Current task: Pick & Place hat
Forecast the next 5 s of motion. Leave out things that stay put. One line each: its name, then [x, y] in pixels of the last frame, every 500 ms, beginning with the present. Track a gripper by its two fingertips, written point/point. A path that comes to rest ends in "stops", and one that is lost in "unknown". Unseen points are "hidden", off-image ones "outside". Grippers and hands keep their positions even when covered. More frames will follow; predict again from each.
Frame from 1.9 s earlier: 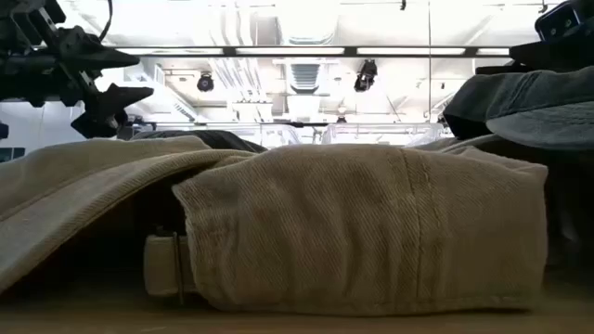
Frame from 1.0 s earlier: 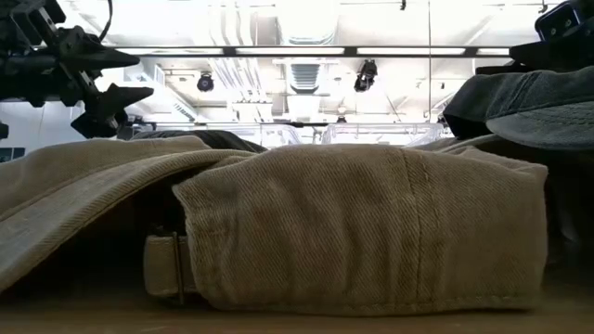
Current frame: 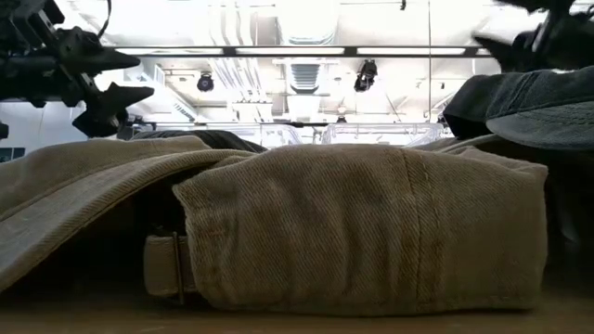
tan baseball cap: [362, 228] [362, 228] [362, 228] [362, 228] [362, 228] [362, 228] [362, 228] [362, 226] [317, 218] [310, 218] [319, 227]
tan baseball cap: [95, 206] [95, 206] [95, 206] [95, 206] [95, 206] [95, 206] [96, 206] [95, 202] [61, 200] [56, 200] [38, 204]
dark grey baseball cap: [531, 109] [531, 109] [531, 109] [531, 109] [531, 109] [531, 109] [531, 109] [531, 109] [520, 113] [517, 113] [516, 109]
robot's left gripper: [148, 92]/[136, 68] [156, 79]/[152, 53] [149, 99]/[149, 75] [142, 66]/[132, 31] [142, 83]/[136, 47] [123, 108]/[108, 79] [137, 153]/[132, 136] [152, 189]/[155, 179] [139, 199]/[125, 212] [152, 110]/[163, 101] [171, 191]/[188, 176]
robot's right gripper: outside/[471, 31] [503, 58]/[511, 98] [494, 28]/[501, 65] outside/[592, 62] outside/[584, 49] [357, 55]/[364, 83] [280, 84]/[299, 105] [276, 140]/[302, 157] [276, 146]/[303, 166] [273, 141]/[298, 160] [272, 141]/[297, 159]

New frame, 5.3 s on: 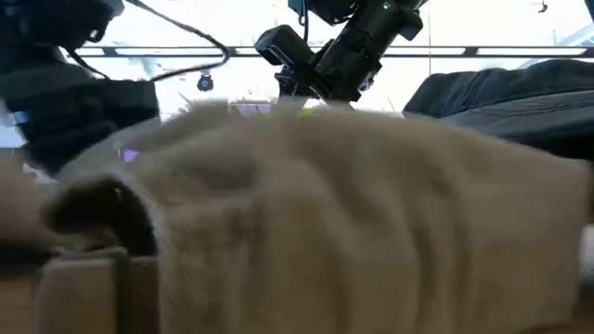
tan baseball cap: [325, 232] [325, 227] [325, 223] [325, 223] [325, 223] [325, 223] [325, 223] [325, 223] [325, 223] [325, 223] [345, 217]
tan baseball cap: [28, 206] [28, 223] [28, 221] [32, 213] [32, 213] [32, 213] [32, 213] [32, 213] [35, 215] [42, 219] [84, 215]
dark grey baseball cap: [515, 107] [516, 107] [520, 109] [520, 109] [520, 109] [520, 109] [520, 109] [520, 109] [520, 109] [520, 109] [525, 114]
robot's left gripper: [108, 254]/[103, 252] [115, 247]/[98, 252] [119, 246]/[104, 250] [169, 157]/[167, 150] outside [141, 57]/[145, 41] [114, 107]/[118, 92] [124, 107]/[124, 89] [12, 124]/outside outside [141, 221]/[161, 200]
robot's right gripper: [271, 141]/[296, 159] [260, 167]/[285, 187] [223, 131]/[244, 158] [230, 120]/[230, 120] [292, 10]/[292, 10] [287, 90]/[287, 90] [268, 122]/[269, 123] [289, 71]/[303, 80] [333, 35]/[350, 64] [318, 54]/[341, 87] [267, 52]/[295, 85]

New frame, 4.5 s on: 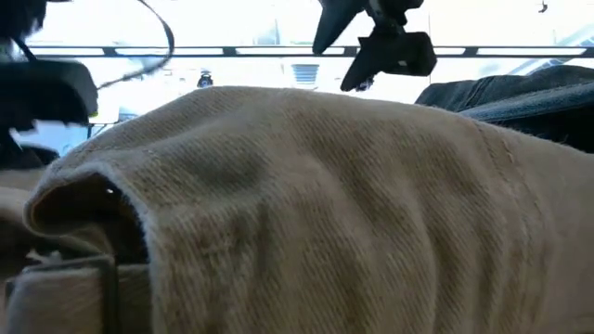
tan baseball cap: [325, 223] [345, 217] [365, 212] [373, 210] stops
tan baseball cap: [42, 219] [84, 215] [127, 212] [185, 179] [252, 125] [320, 72] [360, 99] [377, 155] [384, 175] [386, 180] [386, 180]
dark grey baseball cap: [520, 109] [525, 114] [531, 119] stops
robot's left gripper: outside [141, 221]/[161, 200] [162, 197]/[180, 174] [140, 218]/[158, 200] [162, 158]/[174, 130] outside [162, 44]/[169, 17] [160, 63]/[169, 38] [163, 67]/[172, 42] [176, 80]/[182, 55] [250, 134]/[255, 105]
robot's right gripper: [318, 54]/[341, 87] [267, 52]/[295, 85] [245, 156]/[277, 177] [196, 192]/[225, 215] [206, 148]/[208, 150] outside [392, 67]/[392, 67] [377, 132]/[379, 133] [359, 92]/[377, 99] [401, 31]/[419, 53] [370, 112]/[399, 136]

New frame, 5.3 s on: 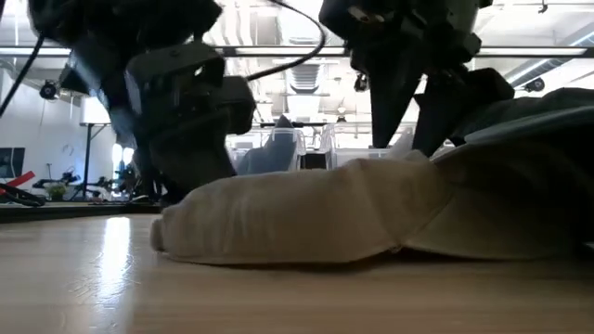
tan baseball cap: [373, 210] [178, 210] [121, 204] [155, 211] [197, 214] [233, 193] [281, 173] [332, 154] [372, 143] [364, 163] [368, 171]
tan baseball cap: hidden [464, 208] [464, 208] [466, 208] [460, 207] [448, 208] stops
dark grey baseball cap: [536, 126] [531, 178] [529, 179] [532, 177] [528, 176] [518, 181] stops
robot's left gripper: [236, 238]/[243, 222] [93, 223]/[94, 223] [160, 155]/[170, 144] [175, 237]/[187, 230] [236, 235]/[251, 226] [265, 196]/[281, 185] [234, 61]/[245, 41] [228, 41]/[238, 21] [233, 61]/[244, 41] [232, 66]/[243, 47] [230, 88]/[241, 71]
robot's right gripper: [384, 145]/[415, 161] [422, 144]/[450, 153] [293, 122]/[322, 147] [308, 177]/[336, 201] [317, 190]/[343, 215] [289, 137]/[295, 149] [326, 41]/[326, 41] [386, 23]/[386, 23] [371, 108]/[371, 108] [350, 139]/[360, 145] [396, 64]/[411, 75]

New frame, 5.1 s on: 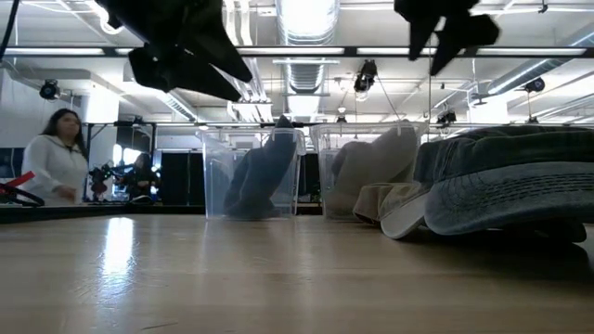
tan baseball cap: [445, 209] [420, 212] [315, 225] [279, 234] [212, 221] [145, 209] [126, 200] [130, 196] [131, 196] [154, 165] [232, 94]
dark grey baseball cap: [515, 182] [505, 173] [460, 132] [449, 113] [466, 165] [484, 218] [487, 228] [482, 227] [465, 225] [448, 227] [443, 227]
robot's left gripper: [236, 94]/[247, 77] [247, 132]/[257, 117] [229, 132]/[238, 116] [250, 119]/[256, 94] [176, 269]/[175, 268] [102, 216]/[110, 214] [74, 231]/[88, 223] [90, 235]/[104, 224] [70, 268]/[82, 262] [76, 275]/[89, 268] [156, 219]/[170, 204]
robot's right gripper: [412, 63]/[429, 76] [441, 179]/[463, 176] [287, 148]/[308, 193] [291, 97]/[309, 125] [441, 154]/[445, 186] [445, 124]/[463, 150] [293, 112]/[327, 150] [212, 178]/[249, 220] [289, 189]/[324, 218] [225, 138]/[247, 180] [235, 131]/[236, 133]

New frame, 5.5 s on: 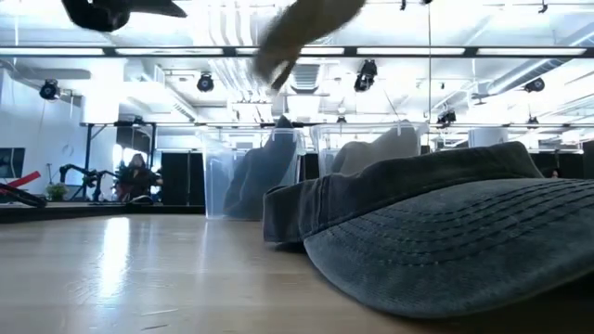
tan baseball cap: [311, 23] [358, 119] [352, 155] [352, 161] [358, 168] [362, 174] stops
dark grey baseball cap: [438, 227] [438, 227] [438, 227] [438, 227] [438, 227] [432, 228] [404, 232] [376, 237] [328, 226] [281, 216] [252, 210]
robot's left gripper: [191, 21]/outside [178, 67]/[188, 43] [175, 90]/[187, 68] [181, 89]/[193, 68] [255, 49]/[255, 18] [320, 167]/[318, 151] [251, 251]/[248, 238] [235, 243]/[236, 228] [244, 239]/[248, 226] [243, 240]/[248, 226] [249, 212]/[255, 197]
robot's right gripper: outside [361, 86]/[361, 86] [344, 137]/[350, 141] [370, 83]/[384, 89] outside/[459, 27] [581, 34]/outside outside [419, 133]/[447, 159] outside [394, 184]/[439, 234] [337, 128]/[338, 129]

